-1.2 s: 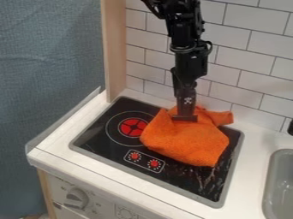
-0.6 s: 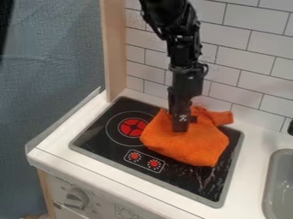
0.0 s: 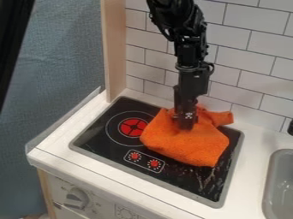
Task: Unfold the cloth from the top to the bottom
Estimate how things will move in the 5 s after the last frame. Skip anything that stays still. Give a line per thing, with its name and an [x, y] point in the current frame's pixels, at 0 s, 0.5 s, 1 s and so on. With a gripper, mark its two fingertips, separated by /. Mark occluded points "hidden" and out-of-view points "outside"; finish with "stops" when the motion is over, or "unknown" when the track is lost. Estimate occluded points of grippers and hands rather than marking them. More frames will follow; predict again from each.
orange cloth: [186, 135] [187, 135] [188, 136] [189, 139] [187, 134] [185, 133] [180, 151] [177, 162] [176, 166] stops
black robot gripper: [185, 129]/[190, 116] [186, 130]/[191, 118] [185, 132]/[189, 123] [185, 131]/[187, 126] [181, 119]/[183, 115] [174, 115]/[176, 111] [162, 155]/[164, 150] [148, 179]/[151, 174] [149, 185]/[157, 171] [160, 167]/[167, 154] [170, 150]/[177, 137]

